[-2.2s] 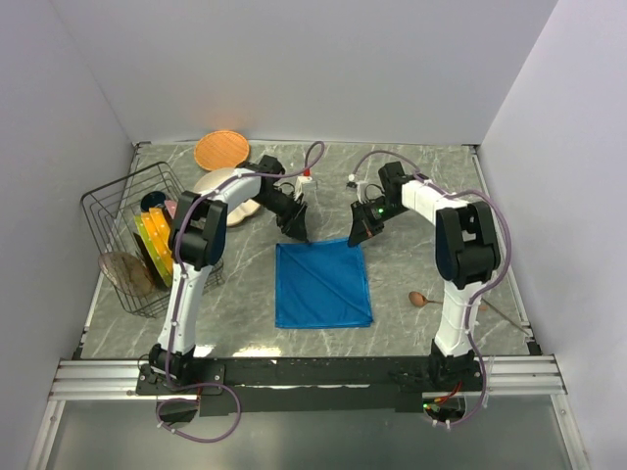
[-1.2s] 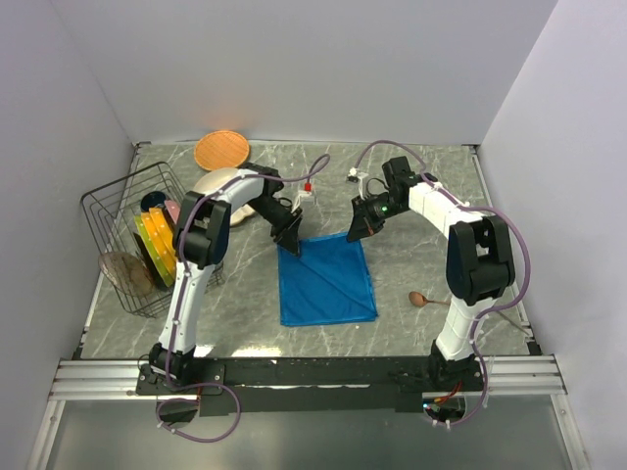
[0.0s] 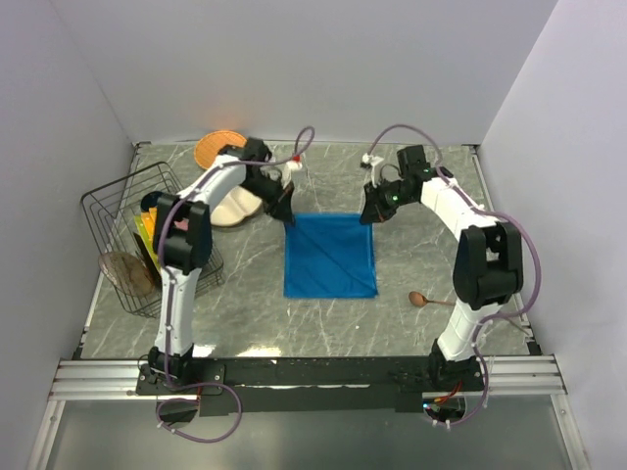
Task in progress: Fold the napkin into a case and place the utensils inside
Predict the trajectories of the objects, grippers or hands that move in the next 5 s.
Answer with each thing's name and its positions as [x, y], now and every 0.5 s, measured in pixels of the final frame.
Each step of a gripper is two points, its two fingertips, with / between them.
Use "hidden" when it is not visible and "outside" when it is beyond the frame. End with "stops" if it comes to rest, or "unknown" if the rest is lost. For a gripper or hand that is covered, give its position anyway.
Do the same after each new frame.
blue cloth napkin: [330, 256] [338, 203] [339, 202] [338, 190] [344, 179] [345, 155] [341, 194] [336, 235] [334, 253] [333, 259] [332, 261]
robot's left gripper: [293, 224]/[293, 224] [301, 159]/[301, 159] [294, 245]/[294, 245] [302, 176]/[302, 176] [304, 154]/[304, 154] [306, 137]/[306, 137] [297, 208]/[297, 208] [296, 255]/[296, 255] [292, 283]/[292, 283] [289, 280]/[292, 298] [291, 277]/[292, 282]
robot's right gripper: [362, 221]/[362, 221] [376, 153]/[376, 153] [363, 249]/[363, 249] [373, 188]/[373, 188] [381, 159]/[381, 159] [379, 136]/[379, 136] [366, 215]/[366, 215] [359, 263]/[359, 263] [361, 292]/[361, 292] [367, 306]/[361, 286] [375, 274]/[379, 263]

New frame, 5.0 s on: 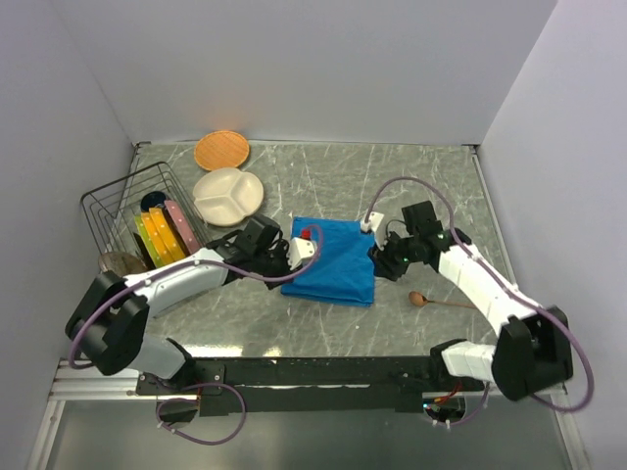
robot's left gripper: [292, 277]/[293, 280] [294, 286]/[294, 286] [289, 289]/[289, 292] [337, 275]/[337, 282] [347, 295]/[346, 301] [347, 297]/[347, 299] [347, 296]/[347, 299] [346, 296]/[346, 298] [346, 296]/[346, 296] [345, 298]/[345, 298] [342, 301]/[342, 301]
robot's right gripper: [374, 274]/[379, 264] [359, 278]/[364, 276] [357, 282]/[363, 282] [384, 255]/[391, 258] [384, 249]/[387, 252] [376, 230]/[383, 238] [369, 225]/[379, 240] [364, 223]/[374, 238] stops

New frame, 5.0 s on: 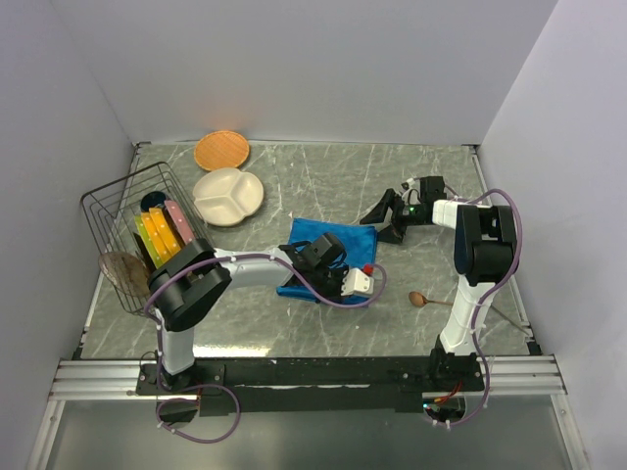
blue cloth napkin: [329, 264] [329, 264] [330, 264] [330, 264] [329, 263] [326, 256] [326, 256] [326, 255] [327, 253] [331, 250] [334, 252]
robot's left gripper: [342, 301]/[342, 301] [342, 297]/[341, 306] [305, 263]/[306, 267] [291, 289]/[292, 290] [290, 287]/[292, 292] [287, 191]/[307, 214] [308, 219]/[320, 228] [322, 272]/[328, 263] [322, 294]/[329, 286] [312, 301]/[316, 297] [315, 286]/[319, 288]
robot's right gripper: [361, 223]/[372, 237] [361, 223]/[373, 237] [370, 231]/[383, 240] [354, 259]/[362, 261] [350, 278]/[357, 280] [343, 227]/[361, 224] [340, 215]/[351, 222] [330, 261]/[339, 280] [331, 272]/[340, 289] [337, 271]/[347, 286] [336, 269]/[347, 283]

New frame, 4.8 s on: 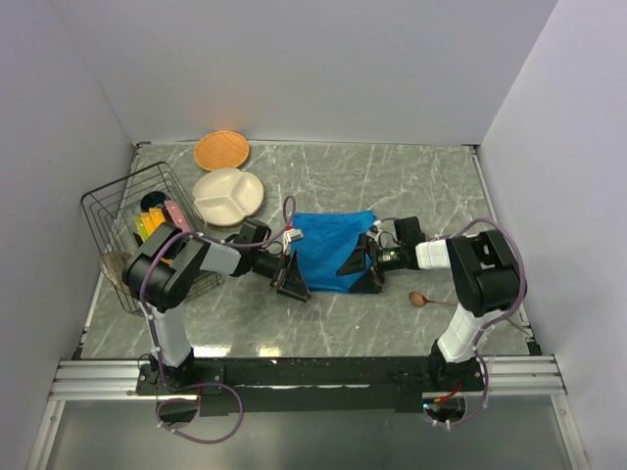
robot's left gripper: [306, 299]/[311, 298] [330, 276]/[337, 277] [321, 284]/[329, 284] [325, 289]/[331, 298] [317, 284]/[322, 292] [317, 261]/[326, 271] [298, 210]/[314, 222] [295, 210]/[312, 221] [293, 211]/[311, 221] [289, 210]/[307, 219] [284, 208]/[303, 217]
robot's right gripper: [336, 273]/[348, 288] [334, 265]/[346, 280] [339, 272]/[350, 287] [347, 208]/[356, 222] [351, 209]/[361, 228] [351, 208]/[360, 220] [378, 205]/[386, 211] [377, 218]/[385, 223] [375, 220]/[381, 224] [377, 224]/[377, 224] [373, 222]/[373, 222]

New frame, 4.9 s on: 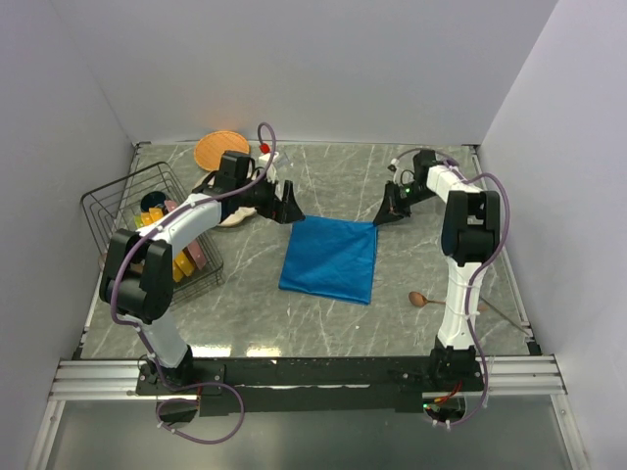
blue cloth napkin: [330, 259] [329, 259] [328, 261] [329, 267] [331, 274] [331, 278] [331, 279] [331, 281] stops
robot's left gripper: [285, 208]/[304, 217] [274, 206]/[295, 212] [266, 207]/[288, 210] [261, 212]/[283, 214] [259, 212]/[281, 216] [279, 199]/[294, 220] [308, 217]/[311, 233] [314, 226]/[315, 240] [316, 238]/[316, 247] [314, 249]/[314, 256] [313, 251]/[312, 259]
robot's right gripper: [374, 224]/[374, 224] [363, 222]/[363, 222] [354, 234]/[354, 234] [360, 257]/[360, 257] [360, 270]/[360, 270] [367, 288]/[367, 288] [368, 288]/[368, 288] [370, 291]/[370, 291] [371, 295]/[371, 295] [374, 299]/[365, 281] [370, 259]/[374, 251]

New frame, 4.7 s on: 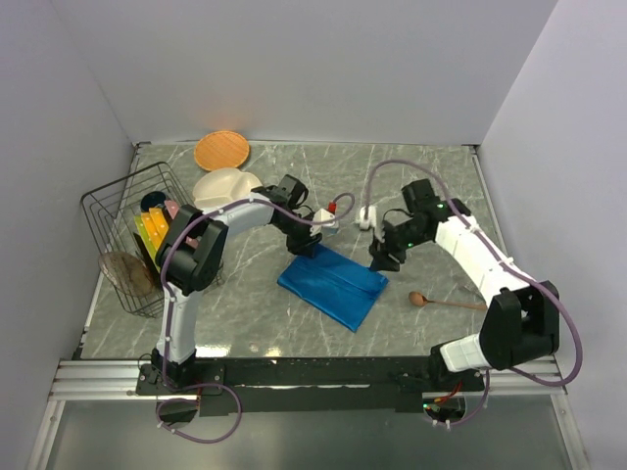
blue cloth napkin: [332, 286] [332, 286] [331, 286] [329, 277] [326, 263] stops
robot's left gripper: [313, 250]/[313, 257] [312, 252]/[312, 261] [310, 251]/[310, 263] [296, 241]/[299, 254] [282, 229]/[291, 240] [277, 217]/[290, 223] [279, 230]/[293, 239] stops
robot's right gripper: [370, 269]/[370, 254] [359, 253]/[363, 249] [346, 254]/[350, 252] [342, 256]/[342, 256] [327, 232]/[327, 232] [343, 211]/[349, 209] [357, 228]/[365, 230] [363, 229]/[371, 231] [364, 237]/[367, 238] [363, 243]/[366, 245] [364, 230]/[371, 232]

